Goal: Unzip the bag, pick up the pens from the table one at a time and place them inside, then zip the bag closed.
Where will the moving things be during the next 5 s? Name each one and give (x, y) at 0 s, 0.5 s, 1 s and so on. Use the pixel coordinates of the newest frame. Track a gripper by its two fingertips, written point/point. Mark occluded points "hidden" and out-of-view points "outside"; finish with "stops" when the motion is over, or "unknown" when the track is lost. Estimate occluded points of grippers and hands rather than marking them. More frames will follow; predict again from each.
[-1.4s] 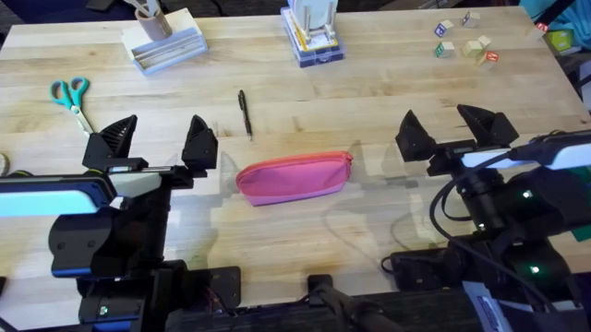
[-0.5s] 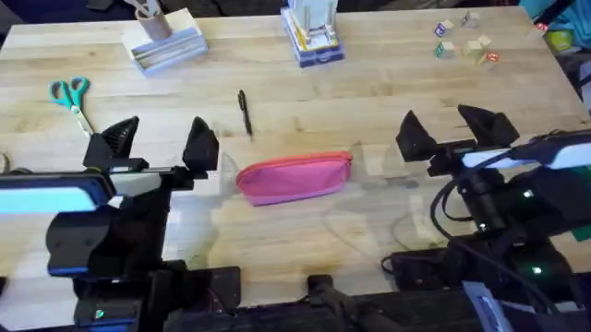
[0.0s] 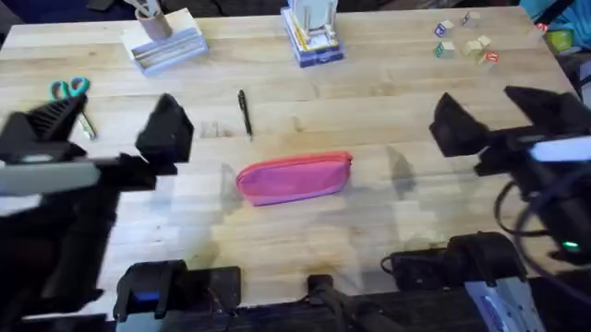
robot's left gripper: (82, 93)/(159, 90) (58, 50)/(146, 49) (151, 93)/(213, 131) (191, 134)/(223, 190) (204, 138)/(229, 191) (234, 145)/(244, 192) (252, 147)/(259, 190) (254, 155)/(258, 179) (257, 168)/(257, 168) stops
robot's right gripper: (449, 93)/(510, 86) (476, 69)/(546, 63) (476, 69)/(546, 63) (476, 69)/(546, 63) (476, 69)/(546, 62) (476, 69)/(546, 62) (476, 69)/(546, 63) (476, 69)/(546, 63) (449, 96)/(502, 96) (426, 112)/(471, 109) (394, 137)/(429, 132)

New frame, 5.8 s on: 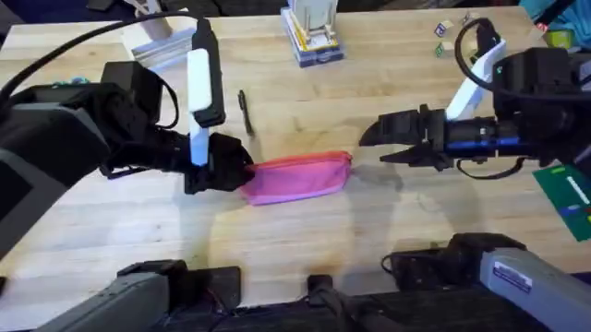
robot's right gripper: (361, 140)/(381, 155) (360, 142)/(379, 156) (360, 145)/(379, 157) (357, 147)/(376, 157) (339, 151)/(356, 158) (324, 156)/(341, 164) (341, 131)/(343, 150) (350, 124)/(344, 143) (356, 96)/(356, 108) (377, 136)/(400, 134) (383, 161)/(412, 148)

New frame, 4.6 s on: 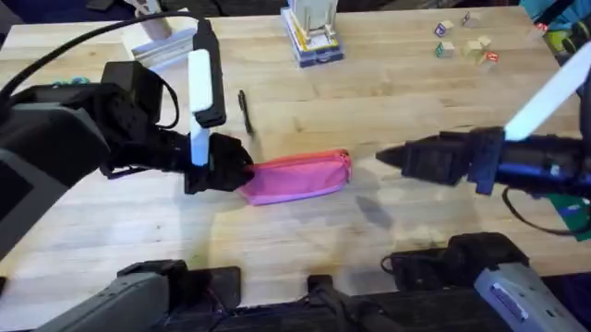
robot's right gripper: (379, 149)/(402, 144) (382, 163)/(411, 149) (375, 165)/(403, 150) (352, 166)/(381, 150) (329, 169)/(360, 150) (334, 163)/(350, 153) (344, 158)/(344, 158) (344, 154)/(344, 154) (307, 153)/(307, 153) (250, 162)/(250, 162) (254, 173)/(286, 143)

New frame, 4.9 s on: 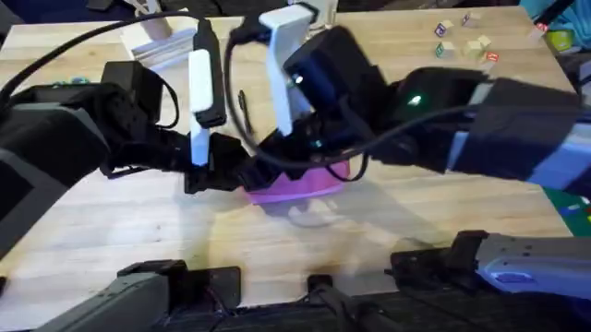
robot's left gripper: (256, 168)/(256, 168) (253, 147)/(259, 190) (251, 161)/(256, 205) (238, 141)/(247, 194) (219, 134)/(235, 185) (215, 129)/(232, 180) (215, 125)/(232, 177) (214, 122)/(231, 174) (211, 117)/(231, 167) (181, 79)/(224, 108) (186, 83)/(228, 93)
robot's right gripper: (240, 170)/(262, 151) (278, 179)/(308, 143) (273, 166)/(305, 128) (286, 172)/(303, 131) (305, 139)/(305, 139) (299, 157)/(299, 157) (293, 162)/(293, 162) (290, 182)/(295, 155) (289, 189)/(297, 149) (286, 171)/(305, 123) (295, 154)/(324, 102)

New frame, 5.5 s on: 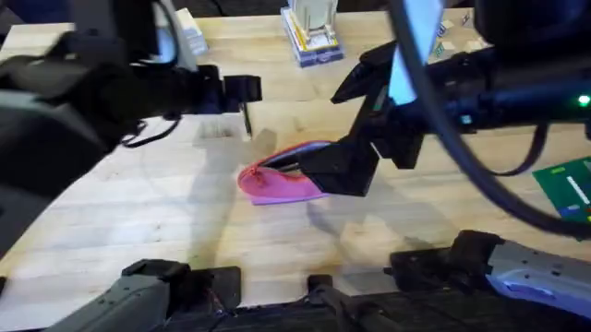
black pen: (245, 114) (245, 114) (245, 114) (245, 114) (260, 106) (279, 96) (298, 85) (319, 123) (318, 151) (313, 160) (312, 161)
robot's left gripper: (206, 90)/(250, 87) (218, 107)/(257, 99) (229, 114)/(266, 108) (246, 110)/(250, 110) (243, 102)/(243, 102) (227, 59)/(227, 59) (288, 67)/(288, 67) (318, 129)/(318, 130) (322, 151)/(322, 151) (294, 163)/(302, 172) (286, 143)/(314, 176)
robot's right gripper: (300, 151)/(331, 98) (308, 149)/(341, 91) (308, 149)/(341, 91) (308, 149)/(341, 92) (308, 149)/(341, 92) (317, 148)/(350, 87) (338, 149)/(372, 80) (350, 160)/(382, 90) (364, 178)/(393, 110) stops

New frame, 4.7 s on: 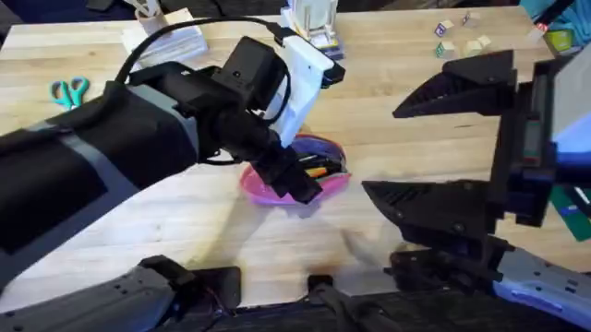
robot's left gripper: (285, 151)/(312, 182) (280, 133)/(310, 171) (257, 132)/(291, 175) (238, 134)/(273, 175) (212, 133)/(239, 178) (192, 130)/(210, 176) (215, 141)/(222, 182) (217, 145)/(222, 185) stops
robot's right gripper: (364, 179)/(394, 112) (364, 179)/(394, 112) (364, 179)/(394, 112) (364, 179)/(394, 112) (363, 177)/(394, 114) (329, 162)/(371, 130) (297, 165)/(345, 157) (277, 153)/(331, 162) (257, 162)/(309, 171) (229, 184)/(281, 185) (222, 181)/(270, 182)

